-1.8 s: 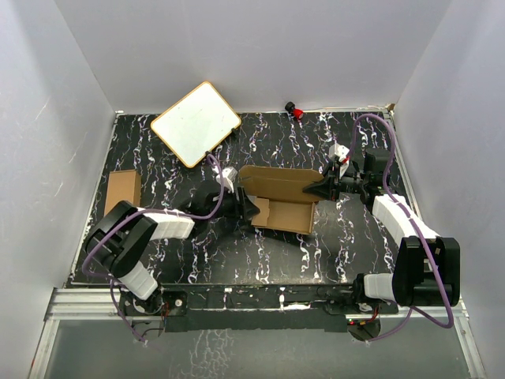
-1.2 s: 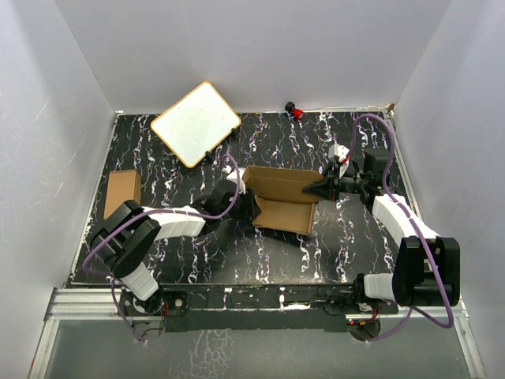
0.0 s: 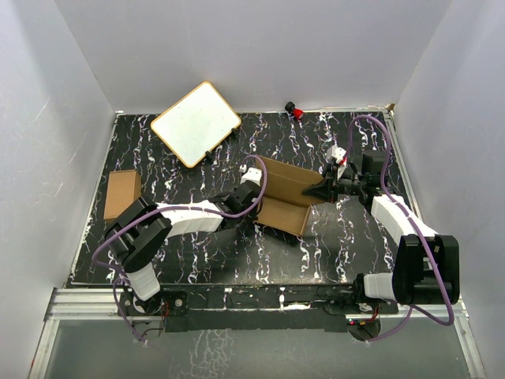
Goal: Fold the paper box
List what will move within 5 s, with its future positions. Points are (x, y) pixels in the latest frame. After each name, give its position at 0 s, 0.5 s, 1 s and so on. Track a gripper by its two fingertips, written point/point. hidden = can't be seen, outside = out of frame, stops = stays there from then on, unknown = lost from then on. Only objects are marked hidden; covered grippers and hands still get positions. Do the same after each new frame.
brown cardboard box with hinged lid: (286, 196) (286, 196) (282, 193) (280, 194) (277, 196) (276, 199) (275, 200) (275, 201) (275, 201) (271, 202) (266, 202)
robot's left gripper: (250, 208)/(254, 209) (252, 208)/(253, 209) (243, 205)/(256, 208) (238, 203)/(258, 208) (231, 202)/(254, 212) (212, 178)/(230, 183) (227, 179)/(239, 190) (238, 180)/(244, 187) (243, 181)/(244, 183) (240, 186)/(241, 186) (227, 195)/(228, 196)
robot's right gripper: (301, 191)/(301, 190) (301, 191)/(301, 190) (301, 190)/(301, 189) (300, 192)/(300, 191) (299, 193)/(300, 192) (299, 195)/(299, 194) (299, 196)/(299, 195) (299, 197)/(299, 196) (299, 197)/(299, 196) (299, 196)/(300, 192) (315, 186)/(318, 177)

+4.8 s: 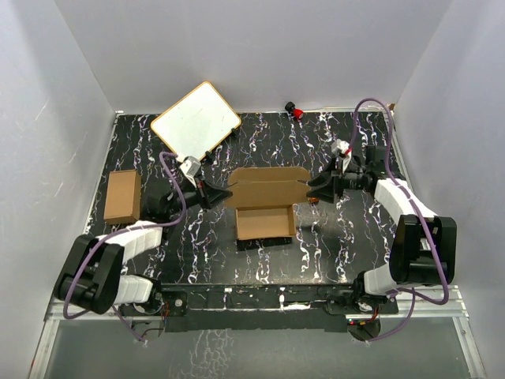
brown cardboard box with hinged lid: (267, 202) (263, 203) (258, 204) (255, 206) stops
small orange cube: (313, 199) (313, 199) (313, 199) (313, 199) (313, 198) (309, 185) (285, 210) (264, 225) stops
robot's left gripper: (232, 192)/(232, 192) (223, 196)/(224, 196) (223, 199)/(224, 200) (221, 198)/(225, 201) (217, 197)/(227, 203) (213, 199)/(227, 204) (203, 196)/(220, 199) (194, 197)/(213, 196) (192, 200)/(211, 198) (192, 201)/(211, 199) (196, 201)/(215, 199)
robot's right gripper: (306, 193)/(308, 183) (318, 185)/(327, 175) (309, 196)/(320, 187) (309, 200)/(318, 192) (312, 197)/(317, 193) (309, 189)/(314, 183) (289, 210)/(290, 202) (266, 229)/(263, 221) (263, 230)/(260, 219) (265, 224)/(262, 212) (295, 193)/(301, 179)

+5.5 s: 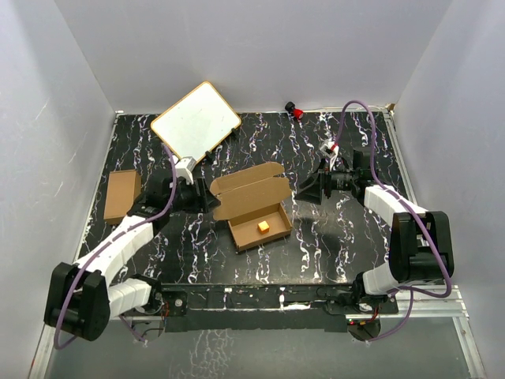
brown cardboard box with hinged lid: (253, 205) (253, 205) (253, 205) (254, 207) (254, 209) (254, 209) (254, 208) (256, 190) (259, 183) (263, 183) (265, 185)
small orange cube: (264, 227) (264, 227) (264, 227) (262, 228) (260, 230) (260, 230) (259, 229) (263, 212) (264, 205) stops
robot's left gripper: (208, 202)/(220, 202) (217, 202)/(222, 203) (218, 199)/(221, 199) (221, 198)/(222, 198) (222, 196)/(223, 197) (222, 196)/(223, 197) (222, 196)/(223, 196) (225, 179)/(225, 179) (228, 170)/(229, 171) (233, 172)/(234, 172) (235, 176)/(236, 176)
robot's right gripper: (295, 195)/(299, 186) (297, 194)/(301, 184) (297, 193)/(301, 184) (298, 189)/(302, 180) (290, 194)/(293, 185) (286, 195)/(288, 188) (286, 192)/(286, 192) (285, 172)/(285, 171) (285, 167)/(286, 166) (288, 168)/(289, 168) (288, 171)/(289, 171)

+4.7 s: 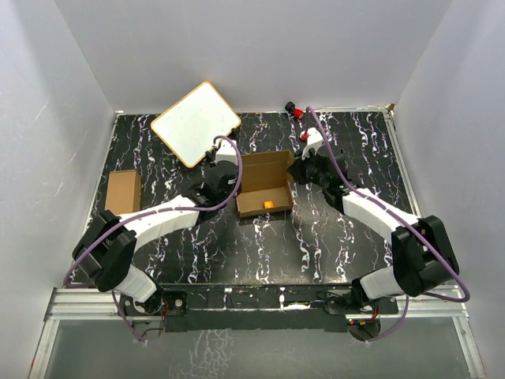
brown cardboard box with hinged lid: (264, 184) (265, 186) (266, 189) (267, 192) (269, 195) (271, 199) (272, 202) stops
small orange cube: (268, 205) (268, 205) (267, 205) (265, 200) (263, 194) (264, 196) (265, 198) stops
robot's left gripper: (234, 173)/(235, 174) (236, 175)/(237, 175) (236, 180)/(238, 180) (236, 190)/(238, 190) (238, 193)/(239, 193) (240, 195)/(241, 195) (240, 197)/(241, 197) stops
robot's right gripper: (288, 169)/(289, 169) (288, 172)/(290, 172) (289, 177)/(290, 176) (286, 183)/(289, 182) (287, 187)/(291, 185) (289, 192)/(293, 190) (290, 191)/(297, 187) (295, 193)/(303, 187) (298, 197)/(307, 186) (298, 206)/(302, 183) (282, 211)/(282, 198)

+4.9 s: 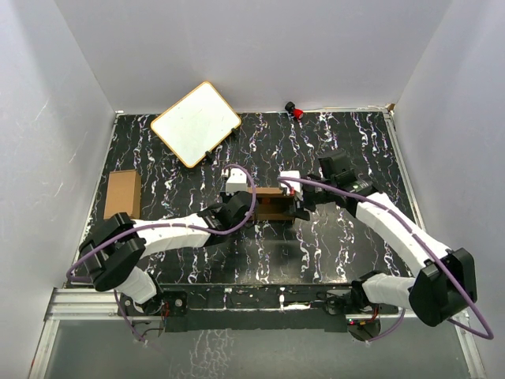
robot's left gripper: (241, 200)/(242, 200) (242, 201)/(243, 201) (242, 201)/(243, 201) (241, 201)/(243, 201) (235, 206)/(248, 207) (223, 203)/(248, 213) (229, 193)/(246, 194) (242, 203)/(252, 203) (244, 209)/(251, 209) stops
robot's right gripper: (283, 214)/(282, 195) (281, 209)/(281, 200) (279, 202)/(280, 190) (280, 196)/(280, 195) (280, 198)/(281, 196) (283, 206)/(283, 205) (284, 213)/(284, 211) (285, 218)/(285, 213) (288, 224)/(288, 212) (293, 214)/(294, 202) (303, 194)/(309, 194)

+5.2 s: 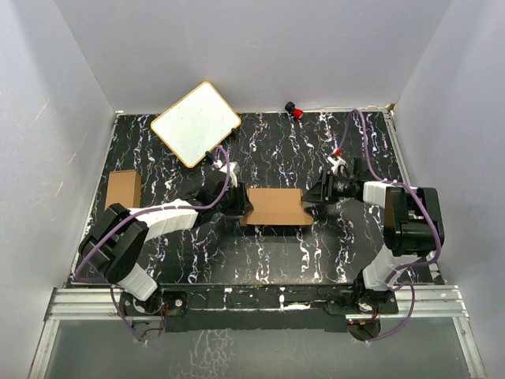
brown cardboard box with hinged lid: (275, 208) (275, 208) (276, 207) (279, 205) (279, 205) (280, 204) (280, 204) (273, 198) (267, 189) (260, 190) (259, 190)
robot's left gripper: (245, 208)/(253, 208) (245, 208)/(255, 208) (238, 209)/(257, 207) (243, 206)/(261, 201) (247, 211)/(263, 203) (254, 207)/(264, 198) (256, 206)/(262, 198) (250, 202)/(256, 194) (244, 199)/(249, 188) (238, 199)/(242, 186) (241, 199)/(243, 185)
robot's right gripper: (302, 198)/(307, 199) (300, 202)/(303, 205) (302, 202)/(303, 204) (304, 202)/(305, 204) (304, 202)/(305, 204) (305, 202)/(305, 204) (305, 200)/(307, 203) (309, 194)/(313, 194) (311, 192)/(316, 167) (277, 204)/(276, 173) (270, 210)/(268, 181)

